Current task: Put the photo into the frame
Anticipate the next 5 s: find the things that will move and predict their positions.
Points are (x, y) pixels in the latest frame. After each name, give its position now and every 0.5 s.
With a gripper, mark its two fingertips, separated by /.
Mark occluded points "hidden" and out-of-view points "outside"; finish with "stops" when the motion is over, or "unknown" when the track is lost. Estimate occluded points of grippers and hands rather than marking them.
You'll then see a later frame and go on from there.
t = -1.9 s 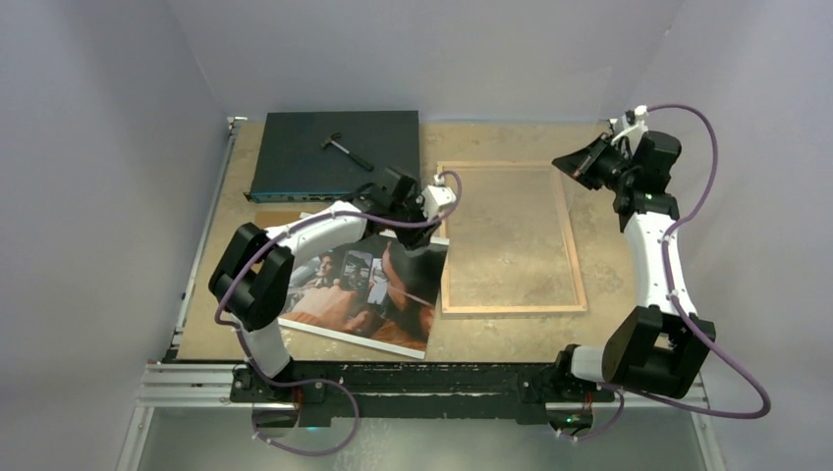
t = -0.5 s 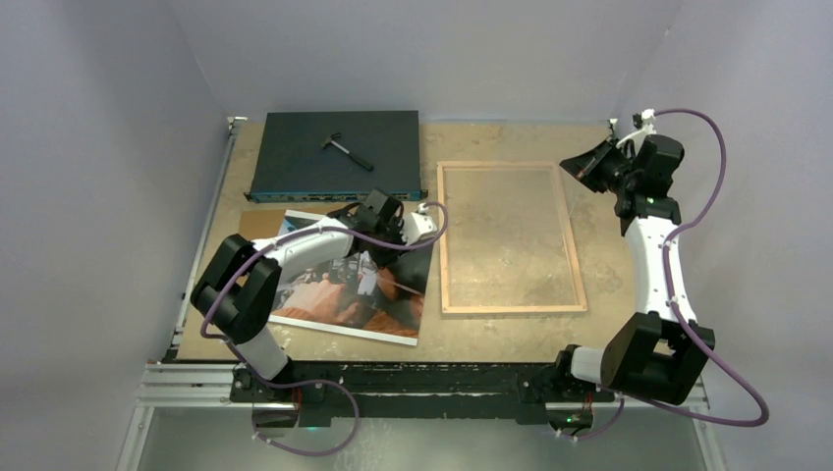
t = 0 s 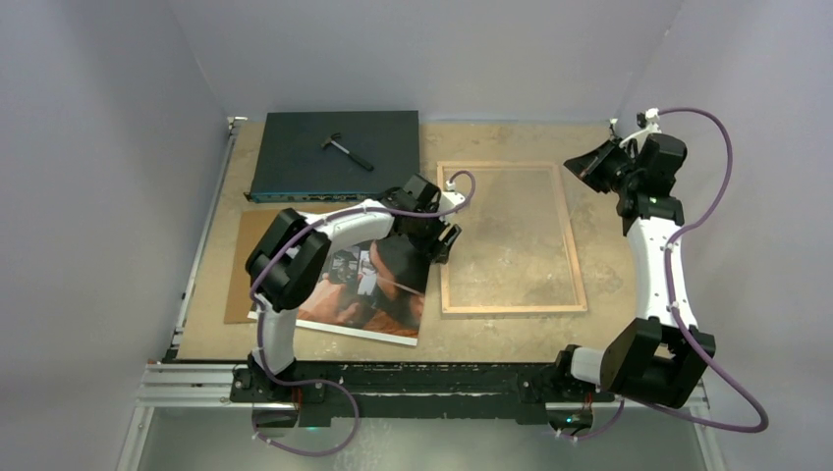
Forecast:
wooden picture frame: (508, 237) (508, 237) (508, 237) (508, 237) (507, 239) (505, 242) (505, 242) (505, 242) (499, 245) stops
clear plastic sheet: (519, 198) (519, 198) (519, 198) (519, 198) (519, 198) (519, 198) (509, 208) (504, 217) (501, 221) (497, 225) (493, 230)
robot's left gripper: (432, 245)/(446, 259) (440, 249)/(448, 257) (435, 246)/(448, 259) (441, 248)/(453, 257) (440, 247)/(448, 253) (435, 246)/(443, 253) (418, 204)/(439, 219) (380, 189)/(401, 201) (382, 214)/(397, 224) (402, 240)/(407, 243) (412, 251)/(415, 253)
robot's right gripper: (569, 162)/(569, 162) (570, 161)/(570, 161) (570, 161)/(570, 161) (570, 161)/(570, 161) (570, 160)/(570, 160) (569, 160)/(569, 160) (547, 178)/(547, 178) (535, 189)/(535, 189) (528, 205)/(528, 205) (530, 202)/(530, 202) (526, 209)/(526, 209)

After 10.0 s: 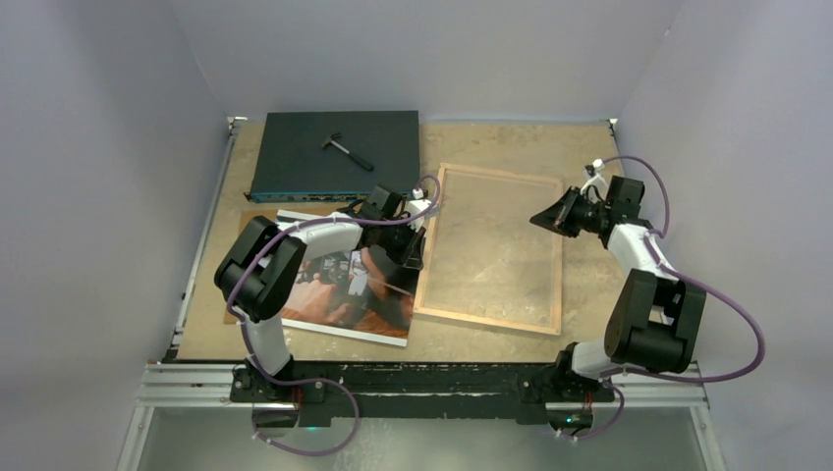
clear plastic sheet: (496, 237) (494, 236) (492, 232) (488, 225) (487, 223) (488, 225) (491, 236) (493, 241) stops
robot's right gripper: (532, 219)/(532, 219) (529, 219)/(529, 219) (522, 218)/(522, 218) (516, 211)/(516, 211) (509, 207)/(509, 207) (510, 209)/(510, 209) (522, 220)/(522, 220) (526, 223)/(526, 223) (528, 228)/(528, 228) stops

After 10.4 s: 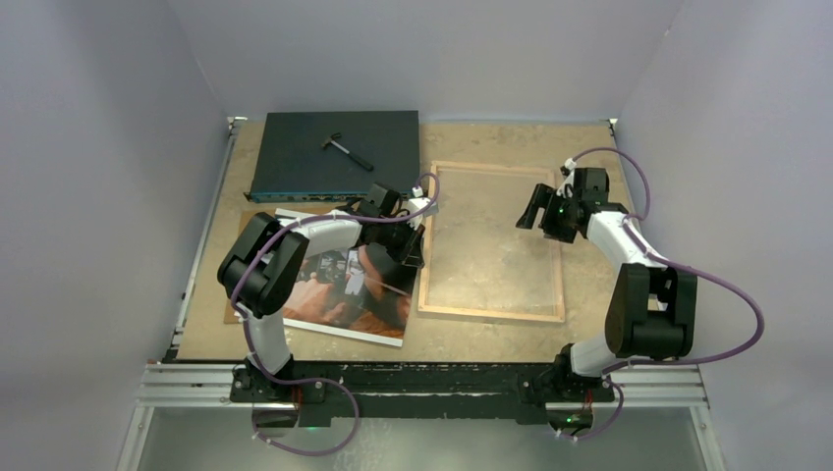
robot's right gripper: (518, 224)/(544, 234) (522, 226)/(551, 236) (521, 228)/(551, 237) (521, 231)/(553, 238) (520, 229)/(554, 237) (522, 228)/(556, 237) (519, 230)/(552, 238) (524, 225)/(557, 235) (529, 225)/(560, 237) stops

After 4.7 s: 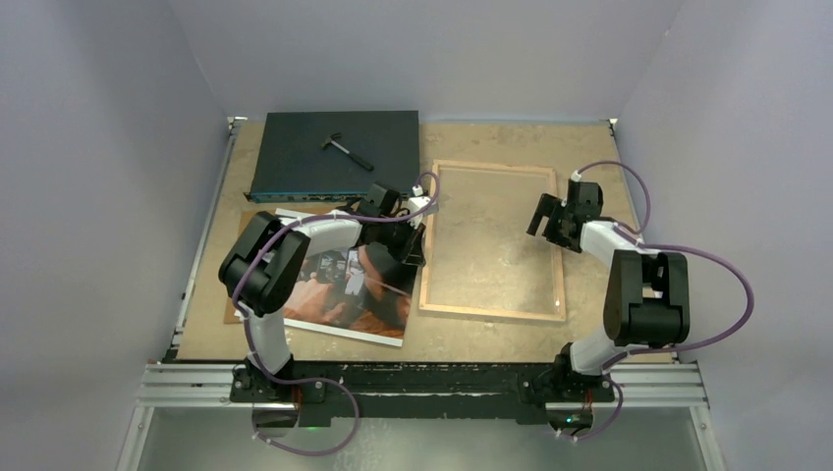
clear plastic sheet: (493, 241) (493, 241) (493, 241) (493, 241) (493, 240) (491, 239) (490, 239) (489, 237) (489, 237) (486, 225) (482, 212)
robot's left gripper: (424, 261)/(424, 262) (424, 261)/(424, 262) (424, 261)/(424, 262) (424, 261)/(424, 262) (423, 261)/(424, 262) (422, 261)/(422, 261) (422, 260)/(422, 261) (421, 259)/(422, 260) (421, 259)/(421, 260) (417, 253)/(418, 254) (397, 157)/(405, 172)
robot's right gripper: (528, 231)/(558, 242) (530, 226)/(561, 237) (525, 231)/(556, 243) (525, 229)/(555, 240) (523, 226)/(551, 237) (521, 222)/(547, 234) (518, 213)/(540, 225) (502, 219)/(520, 229) (511, 221)/(513, 222) (507, 202)/(507, 202) (497, 173)/(497, 173)

